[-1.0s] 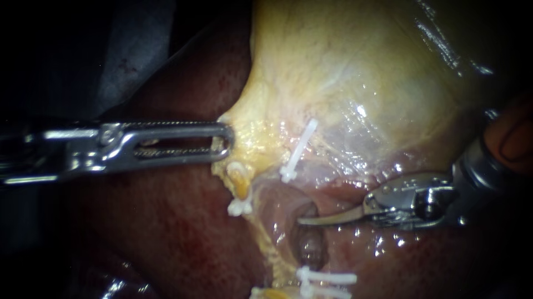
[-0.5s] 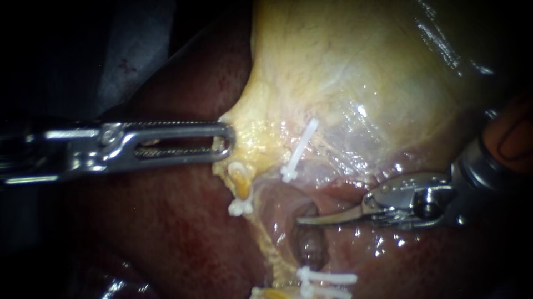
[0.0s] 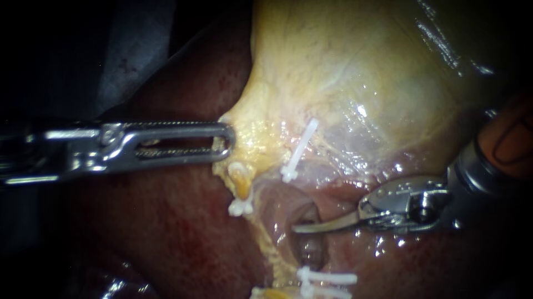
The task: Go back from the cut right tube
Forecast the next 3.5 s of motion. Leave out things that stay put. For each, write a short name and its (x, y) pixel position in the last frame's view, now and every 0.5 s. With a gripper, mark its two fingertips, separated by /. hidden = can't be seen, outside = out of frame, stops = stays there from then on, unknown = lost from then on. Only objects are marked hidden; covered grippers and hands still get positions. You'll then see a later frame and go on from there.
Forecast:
yellow gallbladder: (358, 93) (358, 93) (358, 93) (359, 93) (360, 93) (364, 94) (370, 94) (375, 95)
left gripper: (235, 140)/(229, 145) (235, 140)/(229, 145) (234, 140)/(228, 145) (234, 139)/(229, 144) (235, 139)/(230, 144) (251, 145)/(245, 150) (269, 154)/(263, 159) (284, 160)/(278, 165)
right gripper: (293, 228)/(293, 231) (294, 228)/(297, 241) (316, 219)/(322, 240) (357, 192)/(368, 224) (384, 155)/(402, 203) (389, 147)/(409, 198) stops

